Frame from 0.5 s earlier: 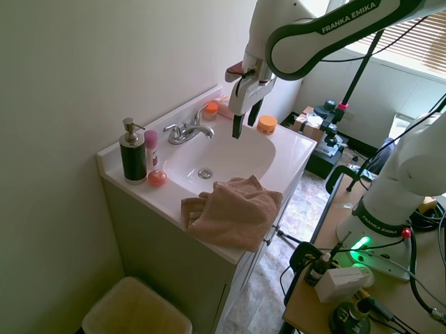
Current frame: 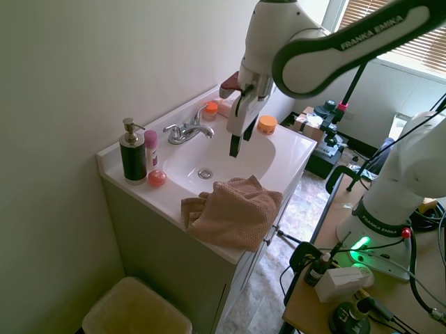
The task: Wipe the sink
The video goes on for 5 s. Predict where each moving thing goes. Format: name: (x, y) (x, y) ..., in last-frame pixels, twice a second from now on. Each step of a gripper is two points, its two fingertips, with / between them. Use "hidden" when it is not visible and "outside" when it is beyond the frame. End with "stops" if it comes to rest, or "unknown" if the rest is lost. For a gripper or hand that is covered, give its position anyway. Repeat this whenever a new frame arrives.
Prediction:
brown towel: (234, 212) (234, 212) (234, 212) (234, 212) (234, 212) (233, 209) (229, 198) (226, 188) (244, 177) (249, 163) (243, 156)
gripper: (247, 141)/(235, 156) (251, 175)/(244, 200) (244, 195)/(236, 220) (244, 204)/(236, 229) (244, 206)/(236, 227) (242, 211)/(238, 222) (233, 199)/(229, 204) (229, 188)/(224, 191) (245, 178)/(241, 181) (249, 163)/(246, 168) (242, 157)/(240, 162)

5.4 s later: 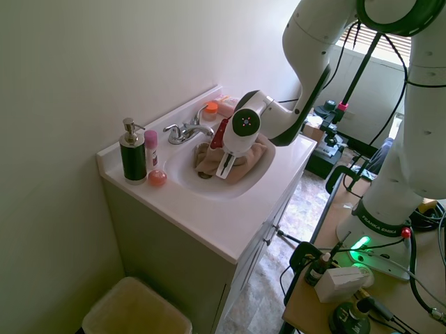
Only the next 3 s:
brown towel: (231, 158) (215, 175) (215, 182) (216, 185) (226, 201) (231, 210) (236, 219)
gripper: (228, 158)/(225, 163) (214, 177)/(211, 182) (212, 186)/(207, 191) (215, 190)/(210, 193) (231, 199)/(228, 204) (244, 206)/(242, 213) (246, 203)/(243, 211)

